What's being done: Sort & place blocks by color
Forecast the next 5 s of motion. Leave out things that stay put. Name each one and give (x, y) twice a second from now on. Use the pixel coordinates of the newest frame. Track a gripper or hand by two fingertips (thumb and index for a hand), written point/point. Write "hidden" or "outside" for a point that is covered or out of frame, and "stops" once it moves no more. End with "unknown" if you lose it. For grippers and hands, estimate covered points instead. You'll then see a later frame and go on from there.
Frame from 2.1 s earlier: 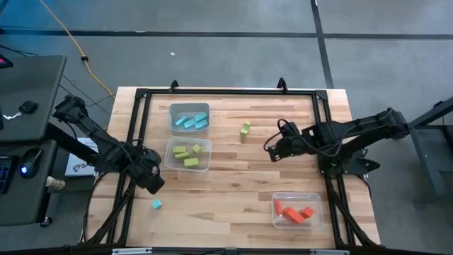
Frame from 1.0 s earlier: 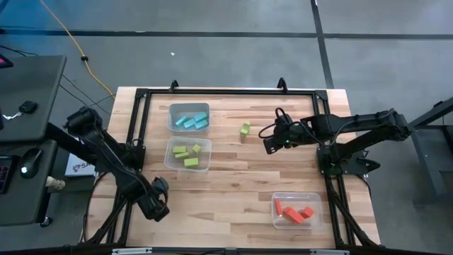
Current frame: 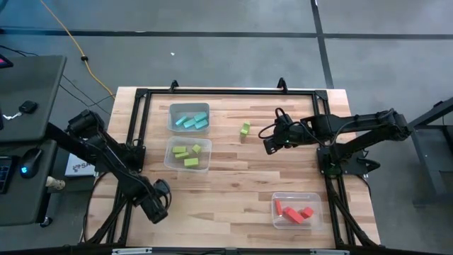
small blue cube: hidden (173, 167) (175, 140) (179, 110) (187, 112) (190, 116) (191, 117) (191, 118) (191, 122) (192, 128) (192, 128)
robot's left gripper: (155, 204)/(155, 204) (164, 188)/(165, 188) (177, 141)/(177, 141) (179, 112)/(180, 112) (187, 111)/(187, 112) (191, 121)/(191, 121) (191, 123)/(191, 123) (190, 122)/(191, 124) (189, 121)/(192, 124) (196, 107)/(198, 110) (201, 91)/(203, 95)
robot's right gripper: (268, 141)/(273, 139) (268, 141)/(272, 139) (264, 135)/(268, 133) (259, 119)/(263, 119) (260, 111)/(264, 111) (259, 112)/(263, 112) (253, 117)/(258, 117) (252, 116)/(256, 116) (249, 115)/(253, 115) (247, 113)/(252, 112) (238, 103)/(243, 104)

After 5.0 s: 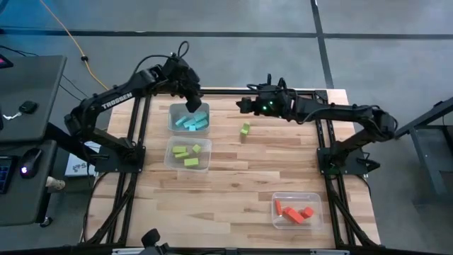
green arch block: (245, 129) (245, 129) (245, 129) (245, 129) (245, 129) (245, 129) hidden hidden (223, 106) (223, 112) (224, 121)
robot's left gripper: (201, 91)/(203, 95) (193, 94)/(196, 98) (191, 95)/(193, 99) (191, 94)/(193, 99) (191, 94)/(193, 99) (191, 94)/(193, 99) (191, 94)/(193, 99) (189, 97)/(191, 101) (193, 103)/(195, 107) (197, 111)/(198, 115) (203, 118)/(203, 125)
robot's right gripper: (238, 103)/(243, 104) (229, 99)/(235, 99) (237, 118)/(245, 118) (242, 128)/(250, 128) (242, 131)/(249, 132) (242, 135)/(249, 136) (241, 134)/(246, 134) (226, 130)/(231, 128) (226, 120)/(230, 116) (233, 118)/(236, 114) (231, 128)/(233, 123)

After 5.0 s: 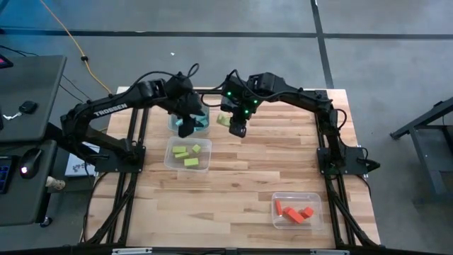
green arch block: (224, 121) (222, 125) (219, 123) (218, 122) (216, 124) (202, 133) (197, 146) (200, 151) (201, 154) stops
robot's left gripper: (203, 118)/(203, 125) (214, 122)/(213, 130) (217, 119)/(217, 126) (217, 122)/(217, 124) (214, 124)/(214, 125) (197, 133)/(197, 134) (194, 145)/(194, 146) (197, 150)/(197, 151) (198, 155)/(199, 156) (199, 154)/(199, 158) (203, 148)/(204, 154)
robot's right gripper: (231, 128)/(233, 123) (229, 132)/(229, 127) (224, 130)/(224, 125) (224, 130)/(224, 125) (223, 128)/(224, 121) (223, 129)/(225, 119) (223, 128)/(226, 119) (224, 125)/(226, 115) (224, 125)/(226, 116) (224, 125)/(226, 116) (228, 127)/(231, 118)

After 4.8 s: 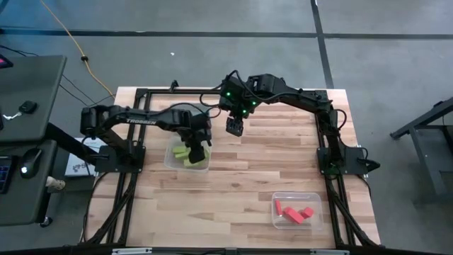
robot's left gripper: (201, 151)/(202, 157) (201, 142)/(201, 148) (185, 134)/(184, 142) (163, 142)/(160, 150) (158, 144)/(154, 152) (169, 151)/(167, 158) (177, 156)/(175, 162) (178, 152)/(176, 158) (178, 145)/(178, 152) (174, 130)/(177, 137) (174, 129)/(176, 136)
robot's right gripper: (227, 127)/(230, 117) (229, 132)/(230, 122) (223, 130)/(224, 120) (210, 127)/(213, 118) (200, 126)/(204, 117) (202, 124)/(205, 115) (236, 102)/(239, 90) (278, 97)/(282, 85) (295, 118)/(298, 108) (300, 127)/(301, 119) (288, 131)/(291, 124)

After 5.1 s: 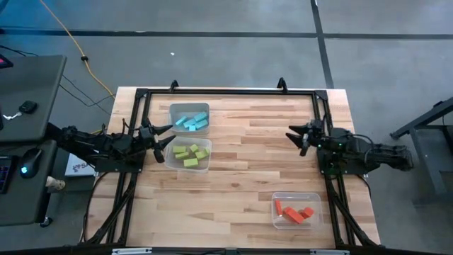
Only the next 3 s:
human hand: outside outside outside outside (4, 176)/(21, 160) (7, 173)/(23, 158) (12, 170)/(26, 155)

